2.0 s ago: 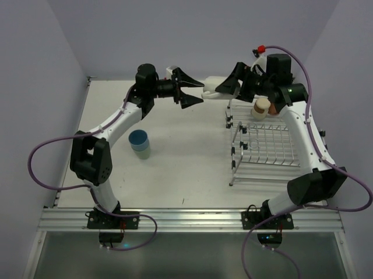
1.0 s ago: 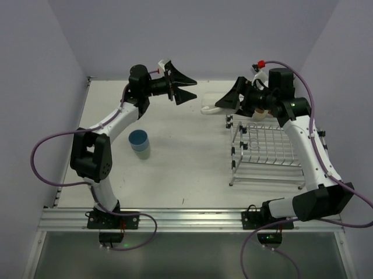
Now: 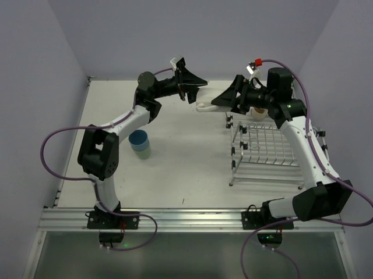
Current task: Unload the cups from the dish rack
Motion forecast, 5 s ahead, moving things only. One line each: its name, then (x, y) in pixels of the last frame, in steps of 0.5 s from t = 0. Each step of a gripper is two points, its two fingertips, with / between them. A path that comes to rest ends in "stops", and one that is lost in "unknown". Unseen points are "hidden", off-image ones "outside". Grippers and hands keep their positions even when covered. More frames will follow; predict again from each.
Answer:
white mug: (211, 100) (210, 100) (208, 102) (193, 92) (171, 121) (162, 129) (163, 134) (161, 142) stops
robot's left gripper: (210, 92)/(207, 82) (211, 90)/(211, 89) (207, 91)/(207, 90) (193, 82)/(194, 81) (176, 116)/(177, 115) (170, 125)/(171, 125) (172, 133)/(173, 133) (170, 141)/(171, 141) (171, 141)/(173, 142) (166, 144)/(176, 146) (166, 139)/(178, 141)
robot's right gripper: (213, 103)/(221, 108) (211, 103)/(219, 107) (211, 103)/(222, 108) (219, 105)/(234, 111) (226, 101)/(244, 107) (231, 99)/(250, 107) (233, 95)/(253, 104) (233, 93)/(252, 101) (244, 93)/(262, 103) (256, 95)/(274, 105) (256, 102)/(274, 110)

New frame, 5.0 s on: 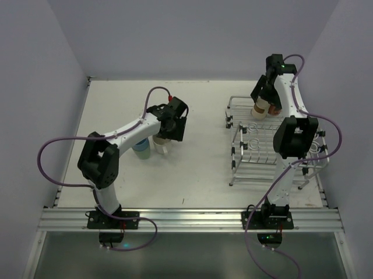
cream metal cup with brown band: (261, 109) (261, 109) (260, 109) (257, 105) (249, 99) (238, 96) (229, 97) (229, 99) (228, 102) (224, 95) (220, 97)
robot's left gripper: (166, 138)/(179, 140) (168, 133)/(181, 135) (169, 128)/(183, 130) (171, 122)/(185, 123) (193, 102)/(207, 103) (214, 106)/(222, 108) (217, 103)/(224, 105) (213, 103)/(221, 106) (216, 101)/(222, 104) (220, 96)/(224, 96) (218, 99)/(218, 99)
robot's right gripper: (256, 102)/(273, 110) (253, 103)/(270, 111) (255, 104)/(267, 110) (252, 103)/(264, 109) (247, 90)/(259, 97) (235, 88)/(244, 99) (229, 92)/(235, 105) (231, 93)/(237, 105) (229, 97)/(233, 110) (228, 91)/(229, 104) (225, 92)/(226, 106)

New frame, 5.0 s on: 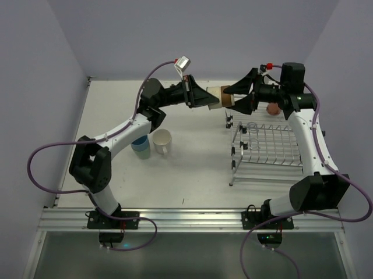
cream metal cup with brown band: (220, 97) (210, 103) (201, 127) (188, 140) (182, 146) stops
robot's left gripper: (218, 99)/(218, 99) (211, 104)/(212, 104) (205, 130)/(207, 131) (193, 144)/(194, 144) (187, 150)/(188, 151) (185, 151)/(189, 154) (184, 149)/(192, 154) (186, 144)/(194, 148) (186, 140)/(195, 145) stops
robot's right gripper: (225, 92)/(227, 105) (232, 87)/(242, 103) (249, 93)/(266, 107) (257, 95)/(276, 107) (261, 85)/(280, 97) (274, 94)/(291, 105) (274, 93)/(291, 103) (273, 93)/(290, 102) (271, 93)/(286, 104) (270, 96)/(285, 107) (272, 94)/(287, 105)

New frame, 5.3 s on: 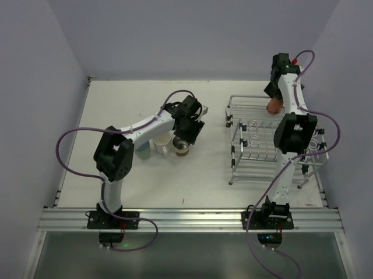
salmon-pink mug: (276, 105) (277, 105) (277, 105) (277, 105) (276, 105) (273, 107) (271, 109) (271, 108) (270, 108) (267, 107) (262, 104)
robot's left gripper: (185, 139)/(194, 143) (185, 138)/(194, 143) (185, 139)/(194, 143) (185, 139)/(194, 143) (185, 138)/(195, 142) (185, 134)/(198, 140) (184, 133)/(199, 139) (183, 131)/(199, 139) (186, 128)/(202, 135) (190, 113)/(206, 120) (196, 105)/(210, 105)
robot's right gripper: (273, 97)/(287, 105) (274, 98)/(285, 103) (275, 97)/(285, 102) (275, 98)/(285, 102) (274, 97)/(284, 102) (270, 99)/(280, 104) (268, 100)/(278, 105) (268, 99)/(278, 104) (268, 100)/(278, 105) (264, 98)/(274, 103) (261, 94)/(271, 99)

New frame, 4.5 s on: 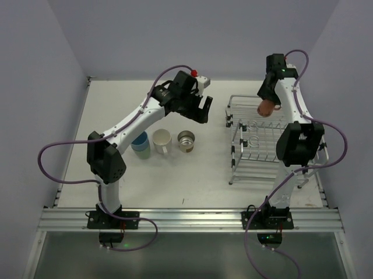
salmon-pink mug: (267, 107) (263, 104) (258, 103) (252, 101) (245, 98) (237, 95) (232, 93) (227, 92) (225, 96) (208, 120) (191, 144)
robot's left gripper: (190, 114)/(207, 120) (195, 105)/(209, 105) (212, 90)/(220, 87) (218, 99)/(220, 91) (219, 95)/(219, 88) (221, 95)/(220, 88) (224, 96)/(223, 88) (224, 92)/(223, 89) (223, 94)/(222, 94) (216, 113)/(216, 113) (197, 143)/(198, 143)
robot's right gripper: (264, 98)/(275, 103) (261, 94)/(271, 100) (257, 94)/(268, 100) (253, 90)/(263, 97) (246, 88)/(255, 96) (240, 86)/(249, 94) (233, 83)/(242, 91) (229, 82)/(237, 92) (225, 84)/(237, 98) (236, 91)/(254, 101) (240, 99)/(259, 109)

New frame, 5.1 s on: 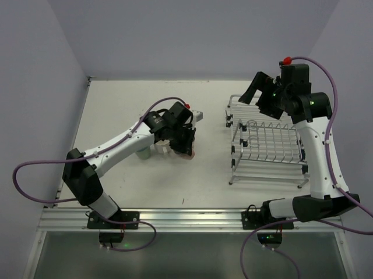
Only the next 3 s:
salmon-pink mug: (186, 151) (178, 158) (178, 164) (179, 167) stops
robot's left gripper: (190, 154)/(191, 154) (183, 163)/(183, 163) (181, 169)/(182, 169) (182, 168)/(187, 172) (177, 162)/(190, 172) (176, 150)/(194, 161) (177, 144)/(197, 155)
robot's right gripper: (240, 99)/(259, 110) (241, 100)/(260, 110) (240, 105)/(259, 115) (240, 107)/(259, 117) (241, 111)/(260, 121) (245, 118)/(264, 125) (248, 141)/(267, 145)

